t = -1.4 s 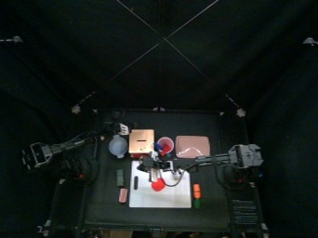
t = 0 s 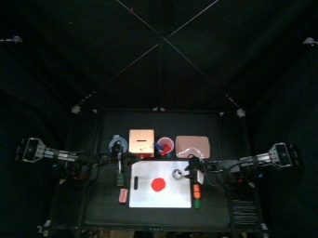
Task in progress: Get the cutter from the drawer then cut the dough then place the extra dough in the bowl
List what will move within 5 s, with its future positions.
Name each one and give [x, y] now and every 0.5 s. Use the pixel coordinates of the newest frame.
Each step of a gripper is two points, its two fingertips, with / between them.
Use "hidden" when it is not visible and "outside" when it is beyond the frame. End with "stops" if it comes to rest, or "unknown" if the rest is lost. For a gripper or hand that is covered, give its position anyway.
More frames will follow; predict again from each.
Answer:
round metal dough cutter: [177, 174] [177, 174] [177, 173] [174, 172] [166, 175] [160, 181] stops
robot's right gripper: [183, 178]/[183, 169] [179, 179]/[179, 170] [178, 177]/[179, 172] [174, 176]/[174, 170] [167, 182]/[167, 175] [159, 191]/[158, 185] [156, 192]/[155, 186] [157, 192]/[156, 185] [157, 190]/[157, 184] [159, 188]/[159, 182] [160, 188]/[159, 182]

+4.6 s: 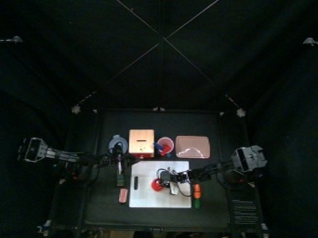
robot's left gripper: [138, 157]/[138, 163] [138, 157]/[138, 163] [138, 157]/[138, 163] [137, 157]/[138, 163] [138, 158]/[138, 165] [138, 159]/[137, 166] [138, 170]/[136, 178] [147, 174]/[145, 181] [151, 177]/[150, 184] stops
robot's right gripper: [159, 188]/[159, 182] [160, 188]/[159, 181] [160, 189]/[160, 180] [163, 189]/[162, 179] [167, 188]/[166, 177] [172, 183]/[171, 173] [174, 186]/[173, 176] [173, 188]/[172, 177] [172, 190]/[174, 179] [168, 193]/[169, 182] [165, 194]/[167, 183]

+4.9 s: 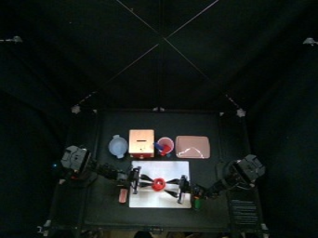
robot's right gripper: [166, 194]/[167, 183] [165, 193]/[166, 182] [164, 193]/[166, 182] [163, 192]/[165, 182] [162, 192]/[164, 181] stops

